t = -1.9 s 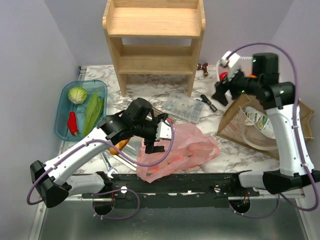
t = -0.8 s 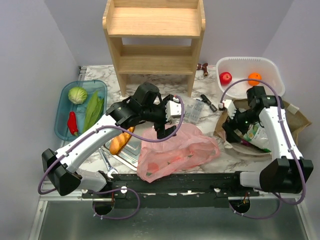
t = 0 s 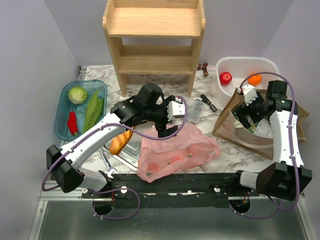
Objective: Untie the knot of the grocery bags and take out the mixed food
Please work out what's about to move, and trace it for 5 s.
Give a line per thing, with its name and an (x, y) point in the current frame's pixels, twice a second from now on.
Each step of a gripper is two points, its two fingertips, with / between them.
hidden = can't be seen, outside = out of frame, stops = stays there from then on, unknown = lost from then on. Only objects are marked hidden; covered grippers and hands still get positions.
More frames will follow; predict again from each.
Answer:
green chips bag: (258, 125) (260, 124) (261, 116) (260, 101) (244, 74) (207, 88) (196, 109) (187, 115) (161, 107) (144, 90) (139, 66)
robot's left gripper: (175, 115)/(177, 135) (173, 115)/(175, 135) (174, 107)/(176, 128) (179, 91)/(182, 113) (186, 66)/(186, 93) (169, 60)/(171, 88) (174, 92)/(172, 117) (171, 110)/(171, 114) (151, 104)/(152, 105) (130, 90)/(131, 89) (129, 70)/(129, 67)
robot's right gripper: (240, 123)/(253, 112) (243, 123)/(252, 112) (256, 101)/(256, 100) (264, 84)/(265, 83) (253, 58)/(254, 58) (205, 69)/(205, 69) (181, 95)/(181, 94) (177, 104)/(177, 103) (184, 92)/(193, 76) (185, 90)/(195, 75) (185, 89)/(196, 75)

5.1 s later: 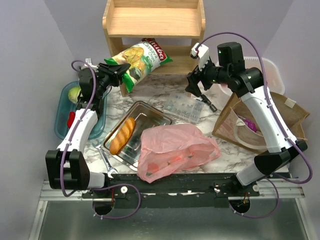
robot's left gripper: (128, 67)/(128, 64) (128, 69)/(127, 65) (133, 70)/(131, 60) (129, 91)/(127, 75) (123, 90)/(137, 88) (131, 77)/(147, 87) (139, 72)/(153, 83) (140, 90)/(152, 105) (143, 90)/(155, 104) stops
robot's right gripper: (185, 89)/(196, 75) (183, 90)/(193, 76) (184, 91)/(194, 77) (186, 92)/(196, 78) (187, 93)/(196, 80) (199, 81)/(212, 70) (232, 77)/(249, 70) (257, 106)/(269, 99) (250, 137)/(264, 125) (247, 131)/(259, 120) (256, 126)/(267, 116)

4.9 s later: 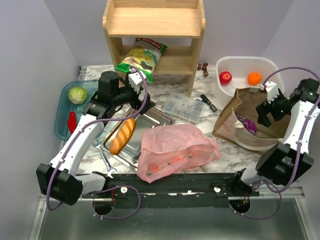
purple snack bag: (246, 126) (244, 122) (247, 113) (250, 103) (257, 81) (241, 58) (203, 72) (185, 99) (189, 107) (192, 102) (196, 95)
robot's left gripper: (144, 89)/(155, 103) (144, 91)/(155, 105) (144, 87)/(156, 101) (145, 80)/(157, 95) (150, 72)/(160, 88) (156, 59)/(163, 83) (163, 73)/(161, 95) (172, 79)/(166, 95) (174, 92)/(172, 115) (183, 90)/(191, 112) (187, 88)/(198, 106)
robot's right gripper: (257, 121)/(270, 110) (245, 142)/(256, 133) (253, 131)/(253, 131) (260, 114)/(261, 113) (275, 94)/(275, 94) (251, 71)/(251, 71) (214, 82)/(214, 82) (197, 99)/(197, 98) (197, 101)/(197, 101) (196, 93)/(196, 93) (195, 91)/(195, 91)

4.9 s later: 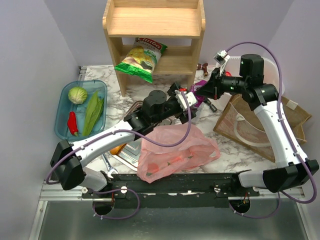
purple snack bag: (195, 97) (198, 91) (175, 106) (178, 114) (180, 112) (177, 90) (173, 65) (176, 57) stops
robot's left gripper: (186, 90)/(196, 109) (192, 91)/(193, 93) (173, 103)/(173, 105) (182, 107)/(182, 110) (174, 105)/(171, 125) (158, 90)/(163, 111) (144, 83)/(153, 102) (140, 84)/(150, 103) (140, 84)/(149, 102) (141, 84)/(150, 102) (143, 86)/(151, 104)
robot's right gripper: (195, 92)/(195, 92) (195, 90)/(195, 90) (201, 100)/(209, 80) (188, 122)/(187, 99) (189, 111)/(189, 110) (187, 89)/(187, 88) (175, 65)/(176, 64) (181, 56)/(181, 56) (177, 58)/(178, 55) (174, 77)/(179, 62) (175, 68)/(178, 62)

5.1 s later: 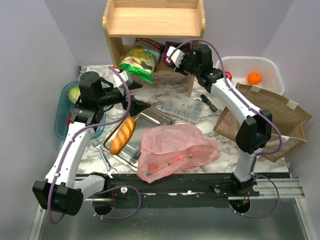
green glass bottle: hidden hidden hidden hidden (261, 137) hidden hidden hidden (254, 115) (254, 107) (257, 88)
robot's left gripper: (143, 86)/(151, 104) (142, 88)/(150, 106) (142, 90)/(150, 107) (143, 91)/(150, 108) (143, 91)/(150, 109) (143, 93)/(150, 109) (145, 91)/(151, 108) (145, 92)/(152, 108) (146, 95)/(152, 111) (159, 93)/(162, 111) (160, 91)/(164, 110)
robot's right gripper: (175, 65)/(177, 60) (177, 82)/(184, 64) (220, 81)/(230, 69) (255, 119)/(266, 112) (246, 144)/(257, 133) (251, 136)/(255, 132) (248, 126)/(252, 122) (250, 113)/(254, 110) (252, 101)/(256, 99) (255, 94)/(260, 92) (260, 75)/(266, 74)

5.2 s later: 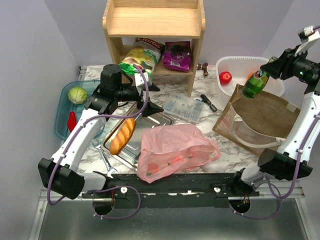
green glass bottle: (258, 80) (231, 74) (200, 57) (190, 35) (194, 15) (187, 14) stops
robot's left gripper: (160, 90)/(164, 109) (161, 90)/(165, 108) (159, 91)/(163, 110) (158, 96)/(162, 114) (158, 96)/(163, 114) (158, 97)/(163, 115) (157, 97)/(162, 115) (154, 96)/(160, 114) (154, 94)/(159, 111) (158, 107)/(161, 123) (158, 152)/(153, 164)
robot's right gripper: (263, 66)/(268, 64) (232, 59)/(236, 57) (194, 50)/(197, 46) (190, 11)/(194, 8) outside outside outside outside outside (204, 18)/(226, 5) (192, 122)/(195, 116)

